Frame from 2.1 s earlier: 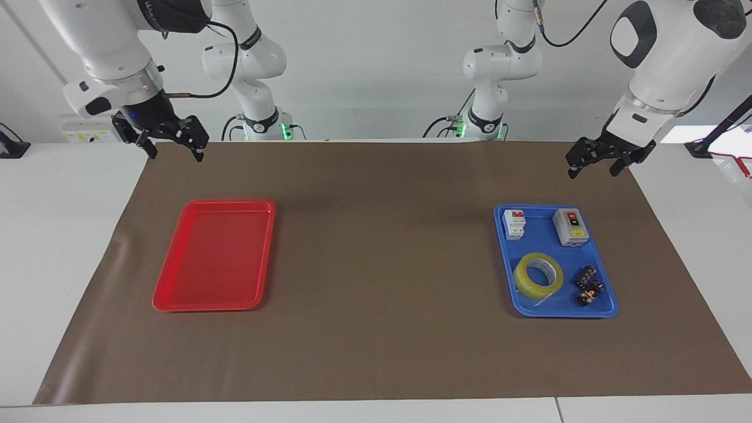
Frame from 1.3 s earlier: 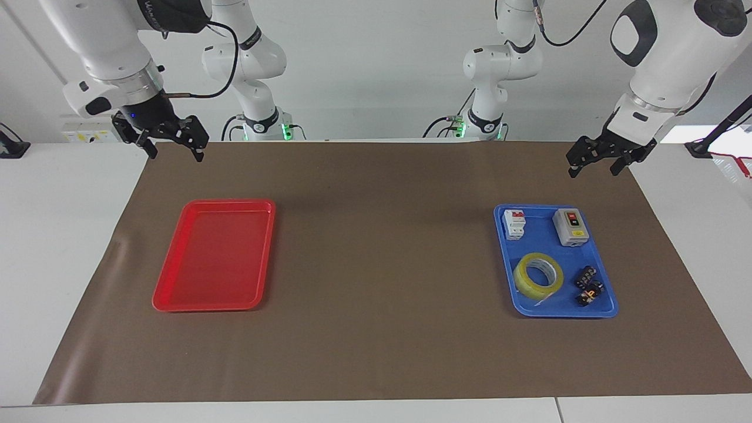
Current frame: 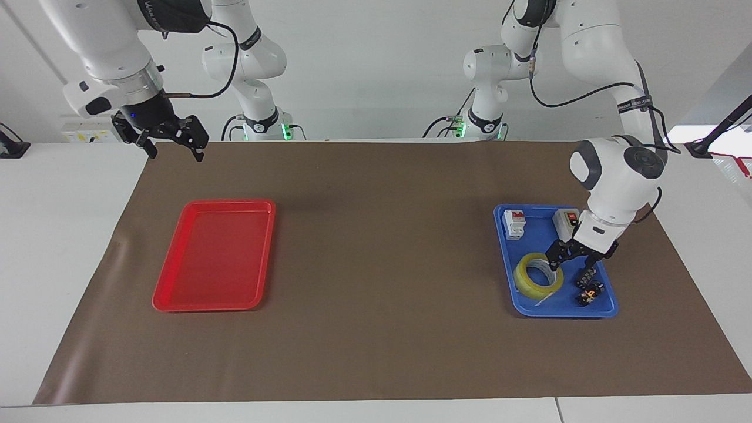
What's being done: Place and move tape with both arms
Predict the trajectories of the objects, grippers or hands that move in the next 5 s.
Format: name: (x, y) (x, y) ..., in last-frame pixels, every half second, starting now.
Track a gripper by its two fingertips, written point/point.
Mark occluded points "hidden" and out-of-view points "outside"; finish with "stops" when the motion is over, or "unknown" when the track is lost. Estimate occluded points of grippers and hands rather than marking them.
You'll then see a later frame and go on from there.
yellow tape roll: (538, 276) (538, 276) (540, 265) (513, 244) (441, 235) (392, 231) (382, 233) stops
robot's left gripper: (555, 268)/(588, 265) (547, 274)/(571, 271) (553, 267)/(559, 265) (535, 240)/(542, 239) (443, 231)/(449, 229) (403, 230)/(410, 228) (393, 231)/(400, 229) (386, 231)/(406, 226) (421, 223)/(453, 216) (494, 217)/(528, 210) (552, 201)/(587, 195)
robot's right gripper: (155, 155)/(198, 158) (155, 155)/(198, 158) (155, 155)/(198, 158) (154, 155)/(197, 158) (154, 155)/(197, 158) (154, 155)/(197, 158) (154, 155)/(197, 158) (154, 155)/(197, 158) (169, 157)/(211, 158) (263, 180)/(302, 177) (336, 212)/(371, 206)

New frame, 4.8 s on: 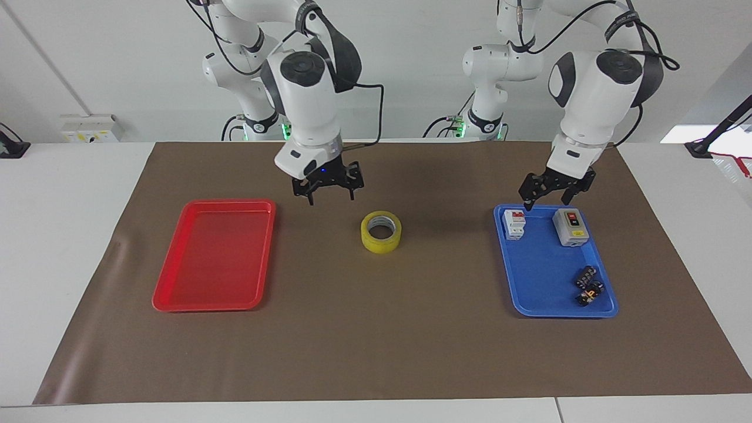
yellow tape roll: (381, 231) (381, 231) (381, 231) (381, 231) (382, 224) (376, 225) (313, 233) (254, 236) (222, 241) stops
robot's left gripper: (529, 208)/(564, 202) (576, 189)/(611, 183) (583, 180)/(619, 174) (568, 177)/(605, 173) (567, 172)/(604, 169) stops
robot's right gripper: (315, 204)/(352, 199) (348, 214)/(380, 207) (352, 232)/(382, 224) (353, 235)/(379, 228) (363, 235)/(372, 232) (357, 235)/(364, 233) (290, 240)/(299, 239) (208, 243)/(217, 240) (204, 254)/(212, 251) stops

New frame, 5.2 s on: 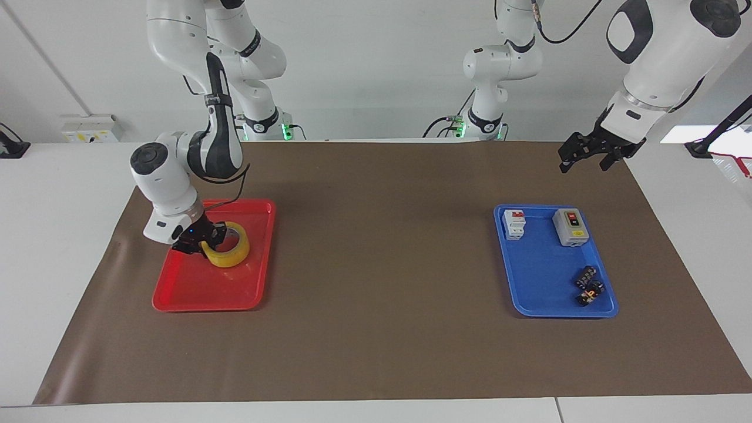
robot's right gripper: (206, 256)/(214, 253) (200, 257)/(208, 254) (185, 259)/(213, 250) (179, 242)/(219, 237) (165, 199)/(205, 201) (148, 152)/(190, 157) (146, 135)/(189, 139) (149, 139)/(193, 141) (158, 140)/(202, 142) stops

